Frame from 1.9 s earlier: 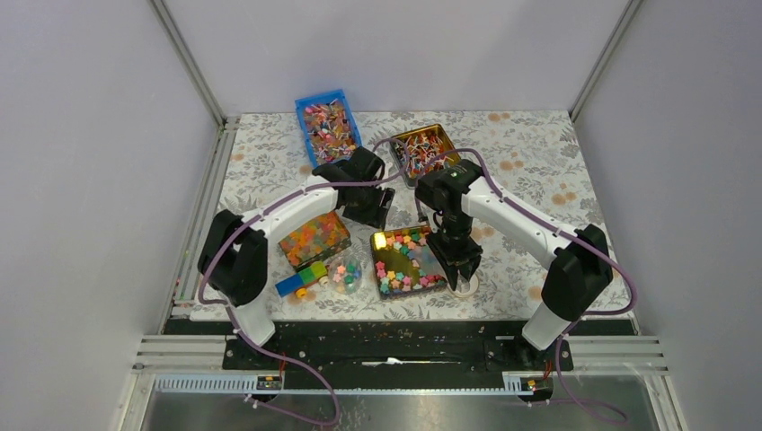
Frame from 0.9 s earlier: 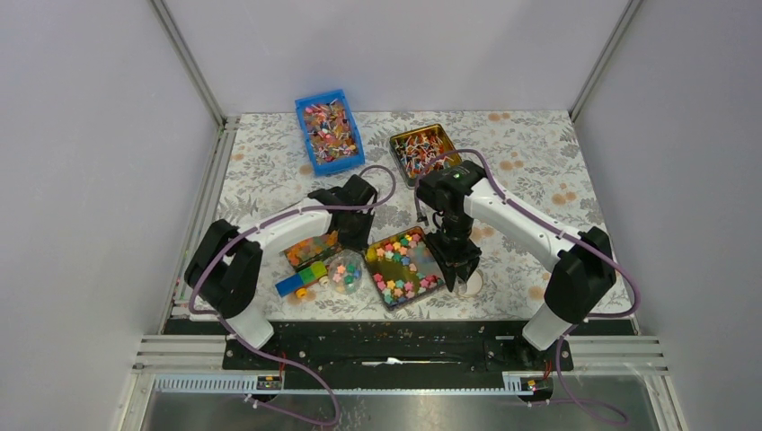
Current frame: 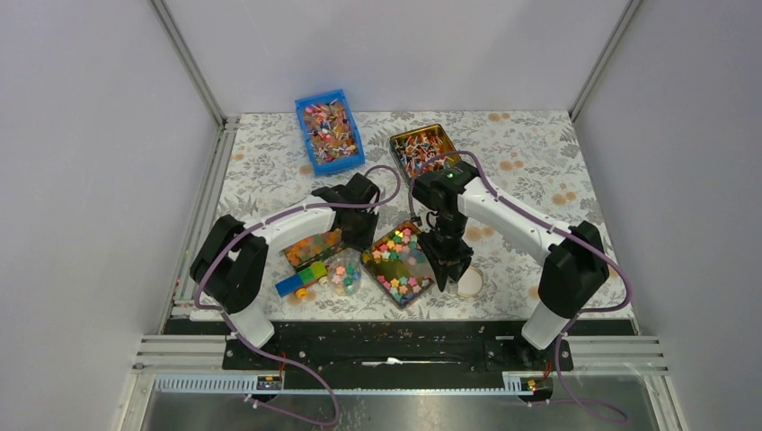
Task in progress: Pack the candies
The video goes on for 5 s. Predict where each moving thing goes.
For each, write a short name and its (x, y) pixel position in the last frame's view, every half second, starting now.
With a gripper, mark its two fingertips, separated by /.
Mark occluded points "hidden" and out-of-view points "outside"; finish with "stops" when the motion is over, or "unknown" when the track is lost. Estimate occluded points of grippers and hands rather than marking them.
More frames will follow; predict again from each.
gold tin of star candies: (401, 264) (401, 249) (404, 252) stops
clear plastic scoop: (427, 265) (420, 265) (416, 263) (414, 262) (417, 266) (413, 263) (406, 257) (407, 254) (411, 254) stops
robot's left gripper: (367, 251)/(370, 252) (371, 255)/(372, 255) (373, 262)/(374, 262) (370, 264)/(371, 264) (368, 264)/(369, 264) (365, 264)/(366, 264) (366, 264)/(366, 264) (369, 265)/(370, 265) (368, 250)/(381, 253) (345, 242)/(366, 242) (317, 238)/(344, 230)
robot's right gripper: (443, 290)/(452, 287) (439, 290)/(448, 287) (437, 289)/(446, 285) (431, 285)/(440, 282) (437, 293)/(447, 290) (431, 289)/(440, 286) (421, 279)/(430, 276) (430, 280)/(437, 275) (434, 283)/(441, 277) (441, 286)/(448, 281) (444, 289)/(452, 283)

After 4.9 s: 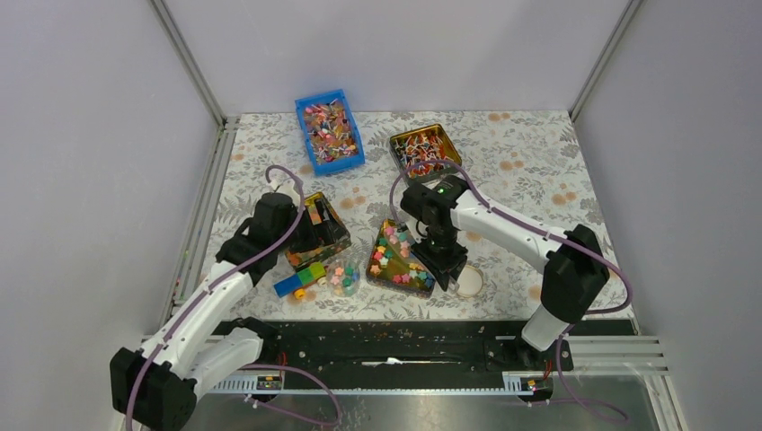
clear plastic scoop: (417, 256) (409, 264) (392, 274) (376, 283) (365, 286) (364, 287) (362, 288) stops
robot's left gripper: (318, 238)/(346, 231) (313, 238)/(341, 231) (309, 246)/(338, 239) (308, 248)/(336, 242) (305, 249)/(335, 245) stops
robot's right gripper: (444, 289)/(452, 282) (446, 298)/(453, 291) (436, 307)/(441, 299) (420, 313)/(426, 306) (405, 316)/(411, 310) (400, 320)/(406, 315) (395, 318)/(403, 314) (391, 319)/(398, 317) (384, 317)/(391, 317) (378, 317)/(386, 318) (376, 318)/(383, 320)

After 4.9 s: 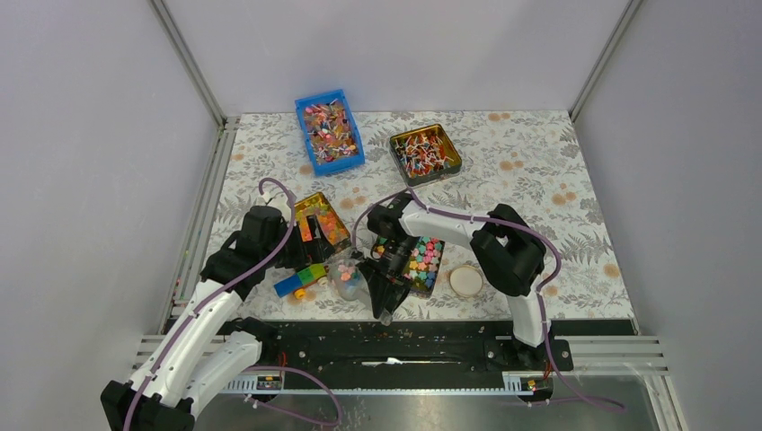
clear plastic scoop: (357, 286) (356, 286) (358, 284) (378, 281) (412, 268) (432, 262) (433, 259) (431, 257) (435, 260) (438, 265) (435, 268)
robot's left gripper: (303, 254)/(334, 249) (304, 254)/(334, 249) (305, 253)/(335, 248) (318, 246)/(346, 240) (347, 239)/(370, 236) (373, 235)/(390, 235) (379, 234)/(379, 234) (359, 247)/(374, 244) (362, 222)/(383, 230) (369, 238)/(371, 239) (355, 258)/(366, 259)
robot's right gripper: (376, 318)/(384, 320) (372, 316)/(380, 319) (373, 315)/(380, 318) (393, 317)/(401, 317) (424, 300)/(432, 299) (445, 302)/(454, 301) (450, 300)/(459, 298) (448, 297)/(457, 295) (452, 301)/(461, 299) (456, 306)/(465, 304) (454, 309)/(463, 307)

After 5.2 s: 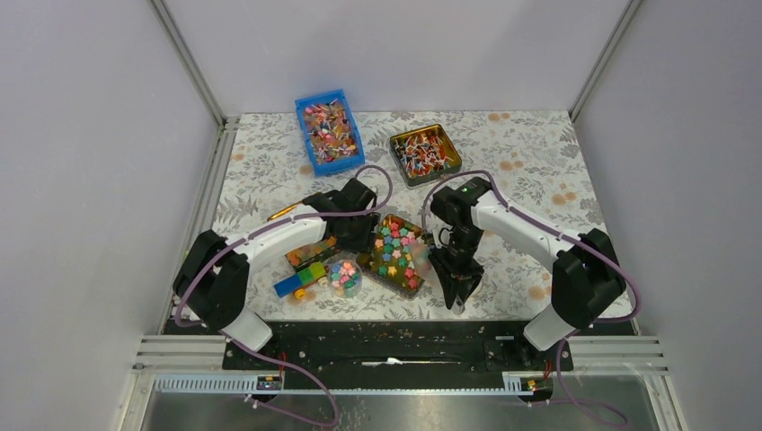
clear plastic scoop: (432, 270) (424, 280) (421, 281) (418, 270) (417, 261) (417, 254) (416, 254) (417, 256) (427, 268) (428, 274) (419, 268)
robot's left gripper: (358, 251)/(373, 253) (368, 252)/(370, 253) (364, 256)/(378, 261) (375, 249)/(394, 252) (386, 261)/(398, 261) (384, 256)/(400, 257) (387, 244)/(399, 241) (388, 248)/(398, 246) (364, 249)/(380, 249) (363, 255)/(372, 256) (369, 257)/(373, 258)
robot's right gripper: (450, 308)/(459, 306) (440, 315)/(449, 313) (440, 319)/(449, 317) (434, 312)/(444, 310) (432, 295)/(441, 292) (428, 286)/(437, 284) (427, 290)/(436, 287) (429, 278)/(438, 275) (439, 287)/(449, 283) (446, 296)/(455, 293) (434, 291)/(444, 288)

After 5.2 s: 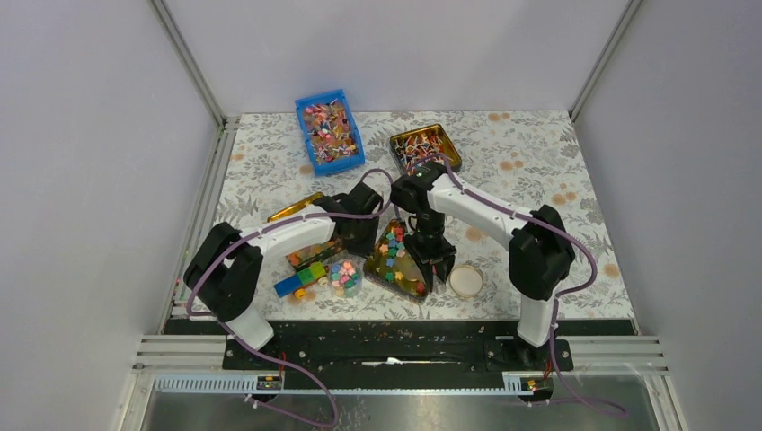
gold tin of star candies: (400, 261) (401, 254) (403, 250) (406, 247) stops
clear plastic scoop: (414, 264) (411, 256) (412, 252) (412, 247) (414, 244) (417, 245) (410, 259) (389, 276) (372, 283) (365, 287) (363, 289)
robot's left gripper: (370, 256)/(373, 257) (371, 256)/(373, 256) (375, 254)/(377, 254) (377, 252)/(382, 253) (368, 238)/(383, 237) (337, 238)/(355, 234) (322, 247)/(343, 242) (316, 250)/(339, 246) (312, 254)/(336, 250) (312, 260)/(336, 256) (312, 261)/(336, 257)
robot's right gripper: (432, 290)/(442, 287) (426, 285)/(435, 282) (425, 276)/(433, 272) (422, 273)/(431, 269) (428, 274)/(436, 270) (437, 280)/(445, 275) (441, 296)/(448, 289) (426, 310)/(432, 302) (407, 315)/(414, 308) (403, 318)/(410, 311) (397, 319)/(405, 314)

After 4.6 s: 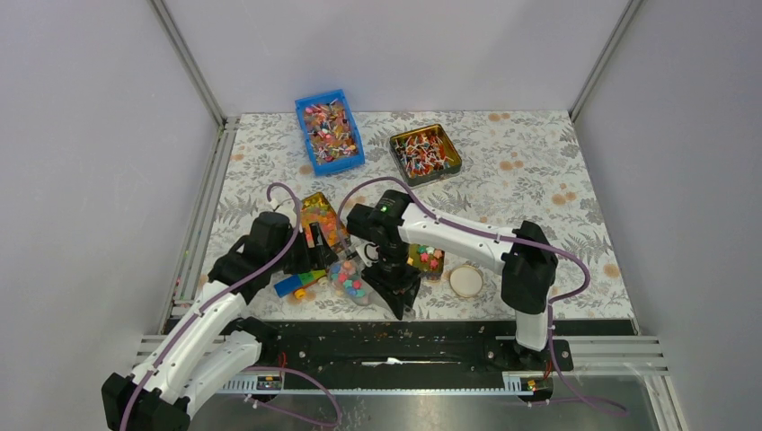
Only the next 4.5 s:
clear plastic scoop: (364, 288) (363, 289) (362, 287) (361, 286) (366, 280) (407, 256) (416, 254) (420, 255) (415, 255) (407, 251)
robot's left gripper: (312, 260)/(336, 256) (312, 261)/(336, 257) (312, 261)/(336, 257) (313, 261)/(336, 257) (315, 260)/(339, 257) (341, 250)/(361, 247) (371, 246)/(388, 245) (377, 247)/(381, 248) stops
robot's right gripper: (401, 318)/(408, 312) (395, 319)/(403, 314) (388, 313)/(397, 311) (385, 314)/(394, 313) (393, 308)/(401, 305) (429, 279)/(438, 277) (443, 282)/(452, 280) (439, 284)/(449, 282) (429, 284)/(438, 283) (418, 274)/(427, 273)

